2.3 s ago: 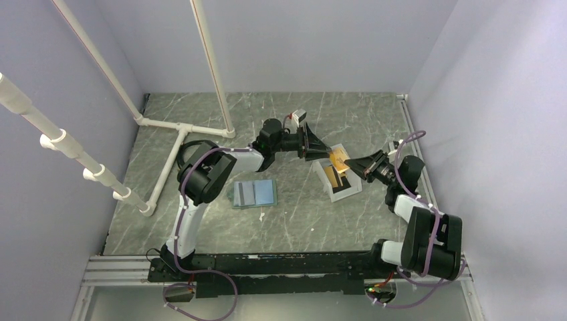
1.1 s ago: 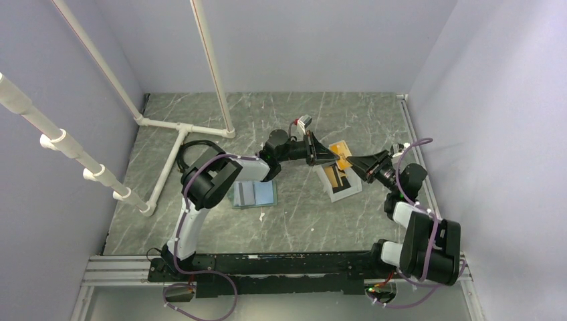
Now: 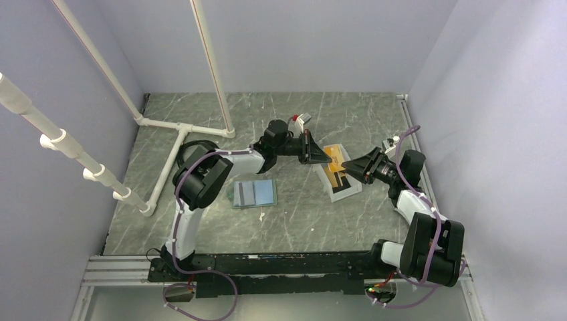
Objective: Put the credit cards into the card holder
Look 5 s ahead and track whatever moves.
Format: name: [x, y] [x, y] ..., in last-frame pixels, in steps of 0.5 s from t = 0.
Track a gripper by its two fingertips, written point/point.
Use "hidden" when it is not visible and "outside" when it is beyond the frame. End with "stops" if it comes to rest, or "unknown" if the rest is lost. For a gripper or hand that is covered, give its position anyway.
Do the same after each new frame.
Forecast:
orange credit card: [334, 160] [333, 160] [333, 158] [336, 154] [335, 157] [336, 158] [338, 159] [307, 165] [271, 183] [264, 188] [263, 189]
robot's left gripper: [331, 160]/[331, 160] [329, 162]/[329, 162] [330, 160]/[330, 160] [333, 156]/[333, 156] [332, 159]/[332, 159] [337, 166]/[337, 166] [327, 172]/[335, 167] [271, 166]/[280, 161] [231, 192]/[247, 186] [229, 196]/[239, 193] [230, 196]/[238, 193]
robot's right gripper: [343, 163]/[344, 168] [342, 163]/[343, 170] [343, 163]/[343, 168] [344, 162]/[344, 164] [343, 163]/[343, 165] [343, 166]/[343, 166] [344, 165]/[344, 165] [312, 165]/[312, 165] [270, 187]/[270, 187] [266, 188]/[266, 188] [265, 190]/[266, 190]

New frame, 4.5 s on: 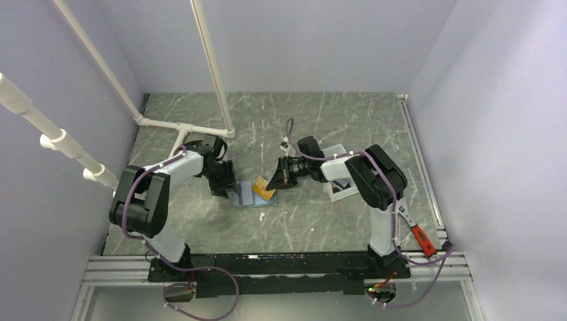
blue-green card holder: [254, 193] [255, 193] [259, 192] [261, 192] [263, 192] [263, 192] [263, 192] [262, 193] [264, 196] stops
robot's left gripper: [229, 196]/[238, 193] [231, 196]/[238, 193] [236, 197]/[241, 194] [238, 198]/[242, 195] [240, 199]/[243, 196] [241, 200]/[245, 196] [237, 208]/[244, 203] stops
robot's right gripper: [266, 189]/[266, 189] [265, 190]/[265, 190] [262, 187]/[262, 187] [261, 189]/[261, 189] [262, 191]/[262, 192] [258, 196]/[262, 196] [256, 195]/[265, 194] [257, 197]/[263, 196] [253, 200]/[261, 201] [252, 203]/[269, 198] [254, 208]/[267, 202]

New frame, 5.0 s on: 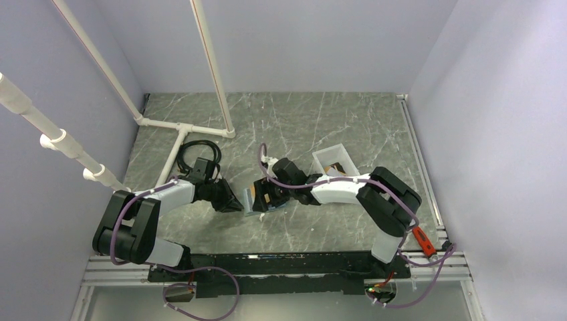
orange credit card: [259, 195] [265, 200] [270, 199] [272, 198] [272, 199] [272, 199] [271, 202] [271, 202] [271, 205] stops
blue-green card holder: [266, 199] [270, 201] [276, 201] [278, 201] [279, 200] [279, 201] [277, 205] stops
robot's left gripper: [241, 209]/[242, 207] [241, 209]/[243, 208] [241, 210]/[245, 207] [245, 208]/[253, 201] [250, 210]/[255, 206] stops
robot's right gripper: [253, 209]/[267, 203] [258, 213]/[274, 205] [268, 210]/[281, 207] [278, 200]/[290, 198] [272, 186]/[280, 185] [269, 185]/[273, 184] [271, 190]/[274, 189] [266, 181]/[275, 179] [263, 195]/[268, 194] [271, 189]/[279, 188] [277, 202]/[281, 202]

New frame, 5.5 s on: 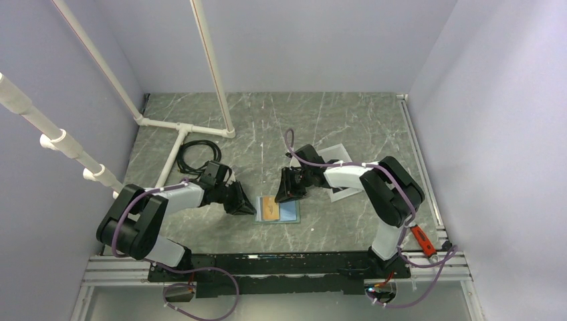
robot's left gripper: [254, 212]/[255, 211] [255, 212]/[256, 211] [254, 211]/[256, 210] [256, 215]/[256, 215] [251, 216]/[252, 215] [242, 204]/[251, 199] [276, 187]/[286, 183] [314, 183]/[323, 178] [314, 175]/[321, 172] stops
robot's right gripper: [276, 200]/[280, 201] [272, 204]/[273, 204] [271, 205]/[279, 205] [272, 214]/[277, 214] [266, 212]/[276, 212] [309, 161]/[327, 161] [333, 168]/[345, 170] [330, 177]/[342, 178] [323, 177]/[327, 178] [324, 177]/[338, 177] [324, 177]/[343, 175]

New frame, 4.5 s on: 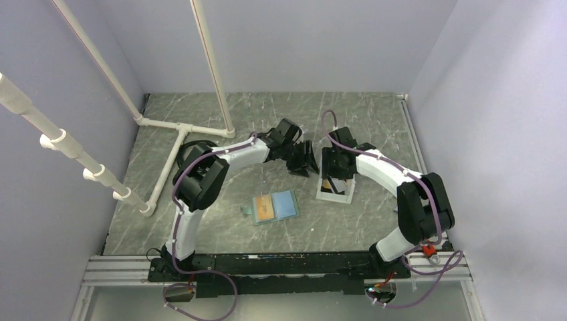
white plastic tray: [337, 176] [336, 173] [335, 171] [334, 169] [334, 169] [331, 169] [326, 167] [325, 164] [326, 160] [325, 160] [322, 158]
grey card with black stripe: [336, 184] [335, 181] [334, 179] [333, 178] [332, 177] [331, 176] [326, 173] [326, 170] stops
gold card with black stripe: [330, 179] [330, 178] [329, 176] [328, 175] [328, 173] [327, 172] [323, 168] [322, 164] [321, 161] stops
robot's left gripper: [309, 175]/[319, 173] [313, 175]/[321, 172] [314, 178]/[318, 177] [313, 173]/[317, 172] [315, 171]/[321, 170] [313, 168]/[320, 167] [317, 160]/[317, 160] [317, 159]/[317, 159] [316, 154]/[317, 154] [315, 156]/[315, 156] [311, 154]/[311, 154]
robot's right gripper: [324, 177]/[338, 178] [324, 177]/[343, 175] [322, 174]/[341, 171] [326, 172]/[326, 172] [328, 159]/[331, 159] [337, 166]/[341, 167] [331, 166]/[339, 167] [326, 163]/[334, 164] [322, 163]/[334, 164] [321, 163]/[334, 166] [318, 159]/[331, 163]

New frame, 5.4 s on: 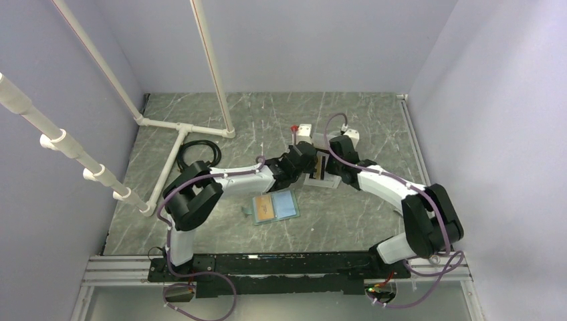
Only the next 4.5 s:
robot's right gripper: [329, 165]/[331, 165] [326, 165]/[334, 167] [323, 165]/[331, 166] [320, 164]/[331, 165] [318, 166]/[325, 166] [331, 170]/[333, 170] [335, 172]/[335, 172] [335, 171]/[335, 171] [329, 172]/[330, 172] [321, 174]/[321, 174]

